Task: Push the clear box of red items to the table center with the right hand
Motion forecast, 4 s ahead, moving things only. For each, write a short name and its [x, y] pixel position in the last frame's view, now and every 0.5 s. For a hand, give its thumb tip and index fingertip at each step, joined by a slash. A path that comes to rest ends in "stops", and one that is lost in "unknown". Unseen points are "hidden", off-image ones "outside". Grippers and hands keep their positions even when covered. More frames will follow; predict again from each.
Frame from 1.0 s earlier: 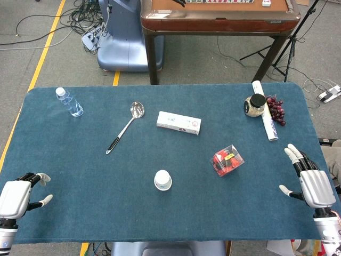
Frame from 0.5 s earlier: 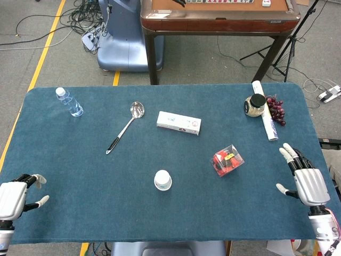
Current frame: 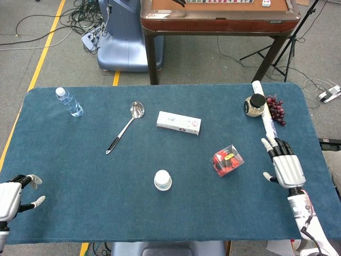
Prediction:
clear box of red items: [227, 161] [227, 161] [221, 158] [204, 154] [189, 150] [176, 147] stops
left robot hand: [45, 197]/[42, 182] [44, 197]/[41, 183] [43, 197]/[39, 183] [40, 197]/[37, 183] [36, 197]/[32, 182] [32, 196]/[27, 182] [31, 196]/[27, 182] [34, 196]/[30, 182] [36, 196]/[32, 181]
right robot hand: [264, 173]/[262, 139] [246, 169]/[241, 136] [231, 164]/[225, 133] [215, 158]/[208, 128] [200, 154]/[192, 125] [188, 150]/[179, 120] [200, 154]/[191, 123] [248, 172]/[242, 137] [284, 189]/[285, 151]

